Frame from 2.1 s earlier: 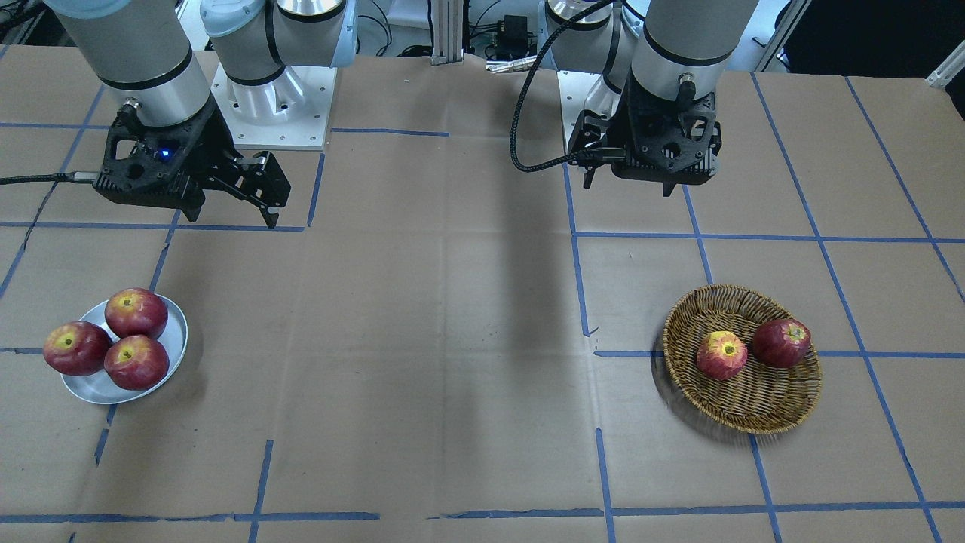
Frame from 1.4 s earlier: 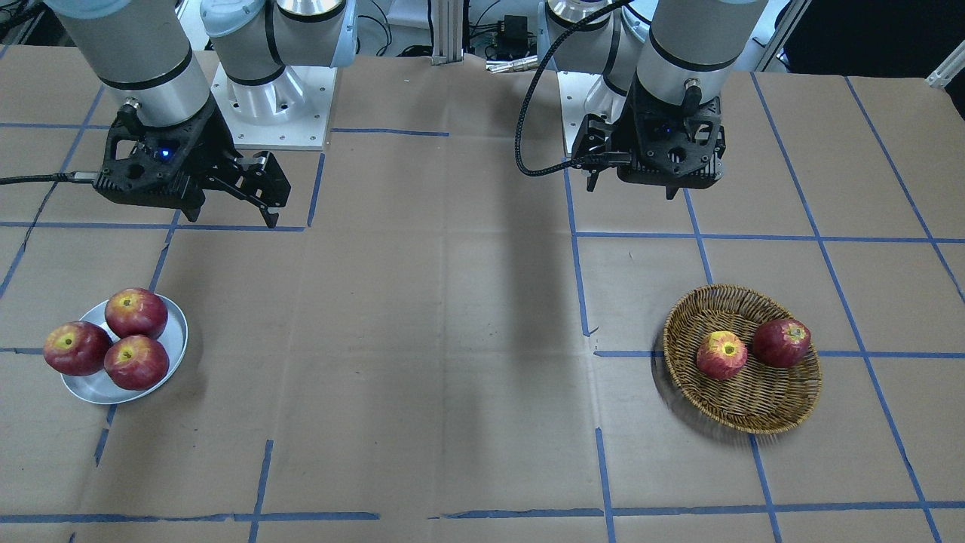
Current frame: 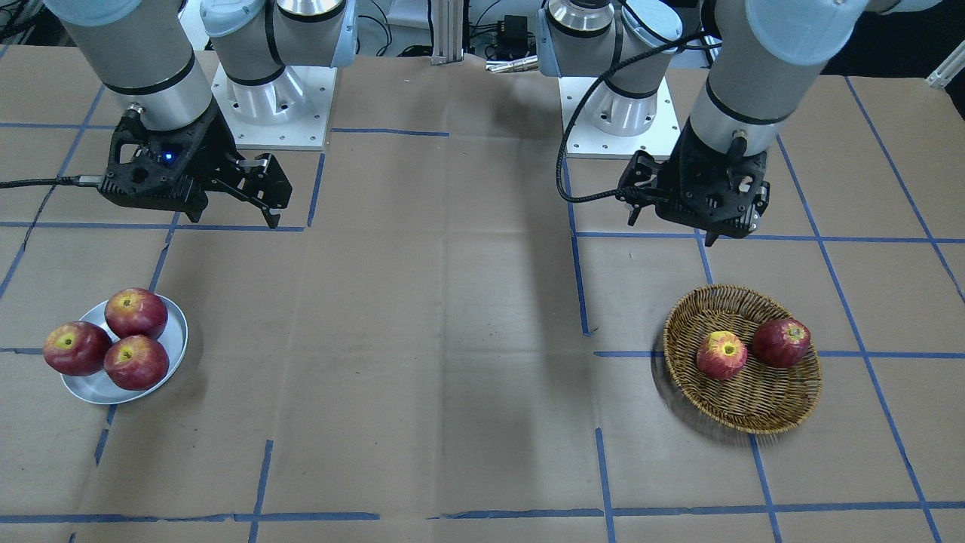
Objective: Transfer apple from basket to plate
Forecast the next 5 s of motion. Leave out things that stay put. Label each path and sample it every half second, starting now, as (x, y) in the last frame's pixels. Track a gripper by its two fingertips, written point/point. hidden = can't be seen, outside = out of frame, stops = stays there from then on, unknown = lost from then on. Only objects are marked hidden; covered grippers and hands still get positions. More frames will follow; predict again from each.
red-yellow apple: (721, 356) (721, 356) (721, 356) (721, 356) (721, 356) (699, 352) (638, 341) (529, 348) (417, 367) (418, 362) (421, 358)
robot's left gripper: (707, 252)/(639, 232) (739, 328)/(681, 300) (748, 364)/(694, 337) (752, 368)/(700, 343) (737, 367)/(692, 345) (727, 362)/(696, 347) (661, 349)/(630, 339) (521, 360)/(488, 357) (411, 381)/(379, 377) (418, 367)/(387, 363) (440, 360)/(410, 356)

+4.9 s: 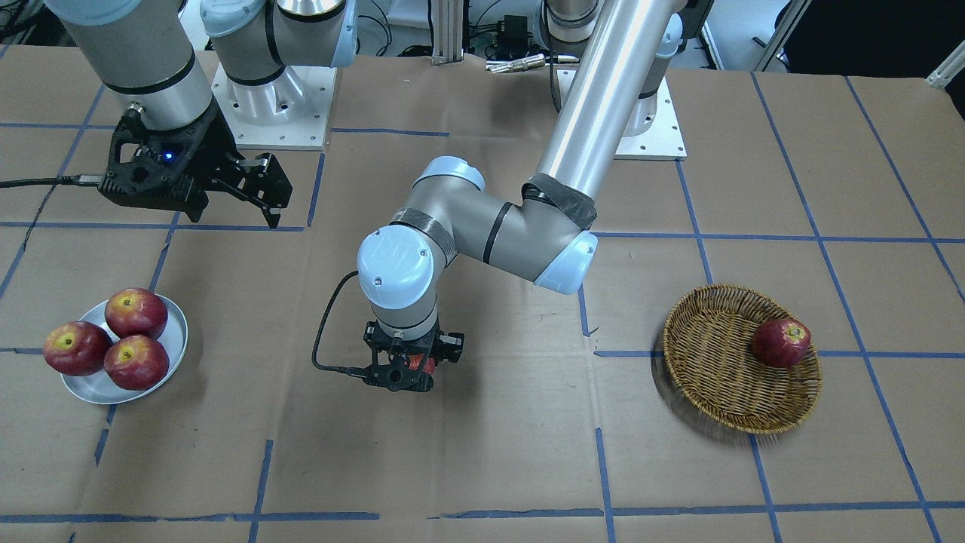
robot's left gripper: (438, 361)/(407, 357) (451, 356)/(421, 353) (465, 353)/(413, 347) (505, 329)/(444, 322) (628, 256)/(559, 241) (675, 202)/(602, 187) (659, 204)/(587, 187) (648, 199)/(575, 182) (647, 194)/(575, 176) stops
robot's right gripper: (274, 223)/(203, 217) (274, 223)/(203, 217) (274, 223)/(203, 217) (274, 223)/(203, 217) (273, 223)/(202, 217) (290, 248)/(218, 242) (383, 299)/(314, 292) (429, 349)/(366, 342) (455, 360)/(397, 355) (454, 359)/(399, 354) (446, 362)/(408, 358)

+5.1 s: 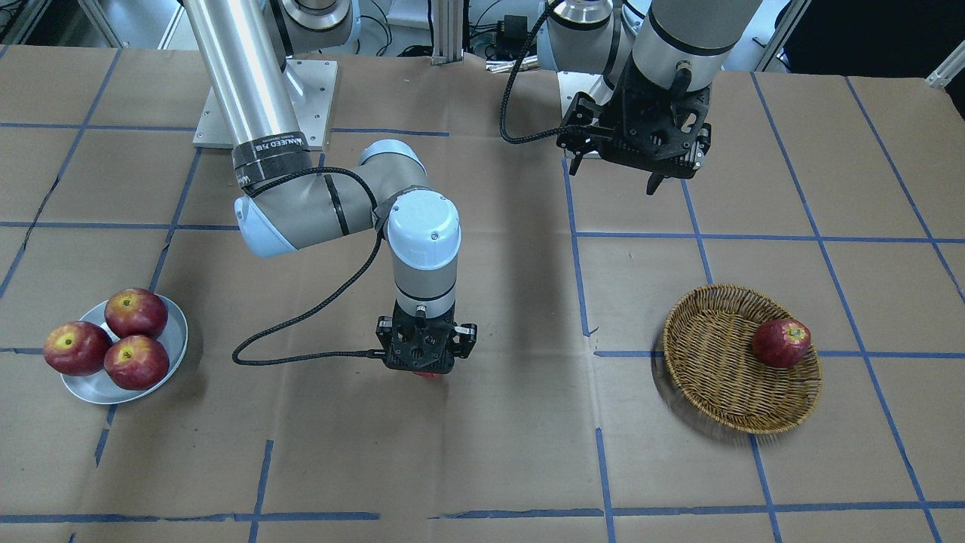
red-yellow apple: (433, 353) (353, 350) (258, 343) (154, 334) (69, 328) (74, 329) (84, 328) (97, 323) stops
robot's right gripper: (444, 362)/(409, 359) (403, 367)/(368, 363) (237, 333)/(194, 333) (125, 319)/(83, 322) (100, 334)/(61, 338) (106, 342)/(68, 347) (112, 342)/(68, 347) (111, 337)/(42, 344) (107, 293)/(31, 298) (191, 223)/(115, 219) (256, 193)/(182, 187)

